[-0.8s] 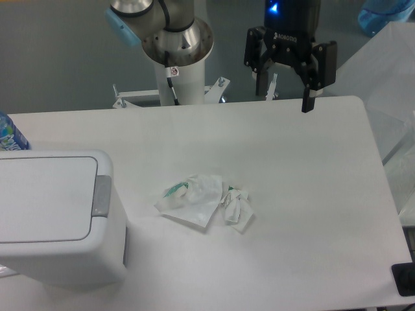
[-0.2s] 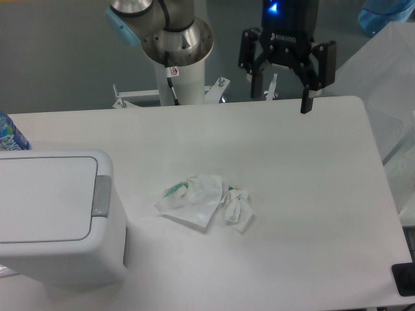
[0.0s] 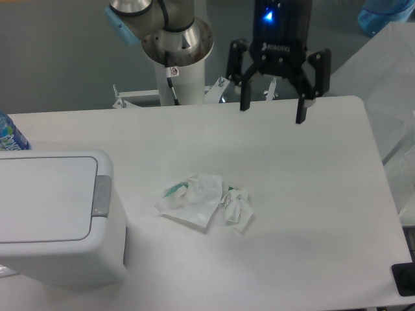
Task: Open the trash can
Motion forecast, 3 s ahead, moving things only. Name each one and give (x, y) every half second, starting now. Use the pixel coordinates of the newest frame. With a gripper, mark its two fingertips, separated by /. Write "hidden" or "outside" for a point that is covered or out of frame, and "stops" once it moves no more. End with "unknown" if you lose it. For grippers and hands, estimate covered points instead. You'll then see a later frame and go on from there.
gripper: (304, 115)/(252, 104) (253, 172)/(195, 164) (185, 200)/(130, 190) (169, 202)/(116, 193) (167, 203)/(114, 195) (161, 205)/(110, 197) (160, 208)/(109, 199)

